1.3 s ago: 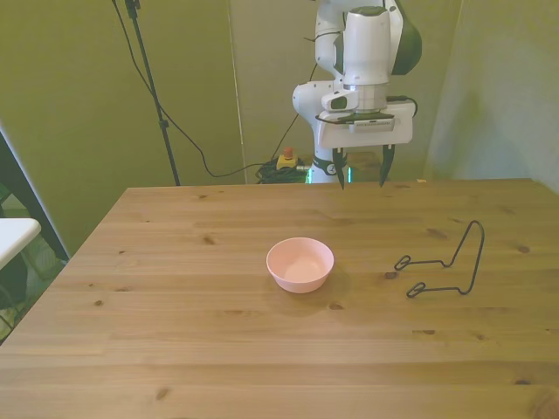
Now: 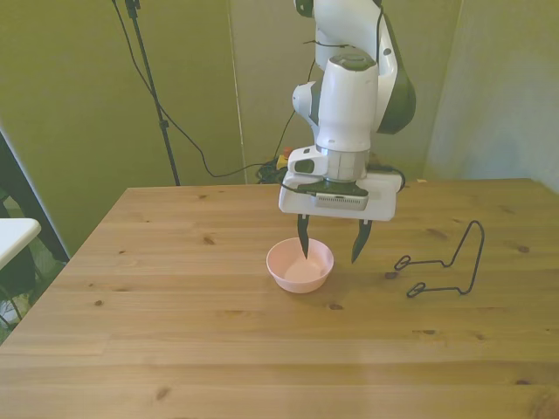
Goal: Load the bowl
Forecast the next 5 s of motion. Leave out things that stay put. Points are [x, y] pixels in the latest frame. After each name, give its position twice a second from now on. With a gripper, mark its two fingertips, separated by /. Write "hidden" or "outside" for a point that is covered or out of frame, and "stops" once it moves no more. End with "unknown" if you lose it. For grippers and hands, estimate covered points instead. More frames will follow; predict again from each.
pink bowl: [300, 264] [300, 264] [300, 264] [300, 264] [317, 258] [379, 245] [402, 230] [423, 220] [437, 236] [447, 242] [449, 247]
gripper: [310, 253]/[351, 257] [306, 264]/[346, 269] [315, 269]/[337, 272] [327, 270]/[331, 270] [356, 248]/[356, 248] [406, 236]/[406, 236] [444, 201]/[444, 201] [447, 203]/[447, 203] [464, 214]/[464, 214] [465, 218]/[465, 218] [467, 223]/[467, 223]

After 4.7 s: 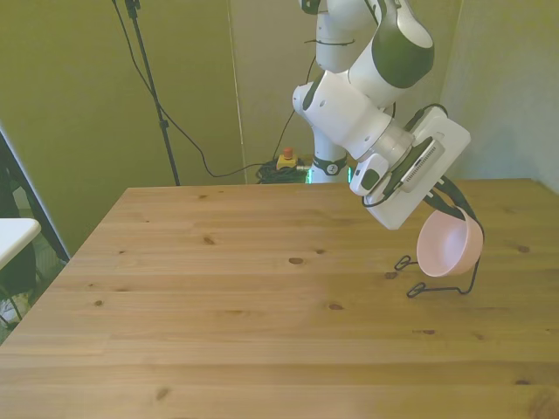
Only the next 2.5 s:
pink bowl: [450, 242] [448, 250] [447, 252] stops
gripper: [468, 218]/[468, 218] [465, 224]/[465, 224] [463, 227]/[463, 227] [457, 231]/[463, 223] [448, 218]/[467, 193] [384, 193]/[422, 166]

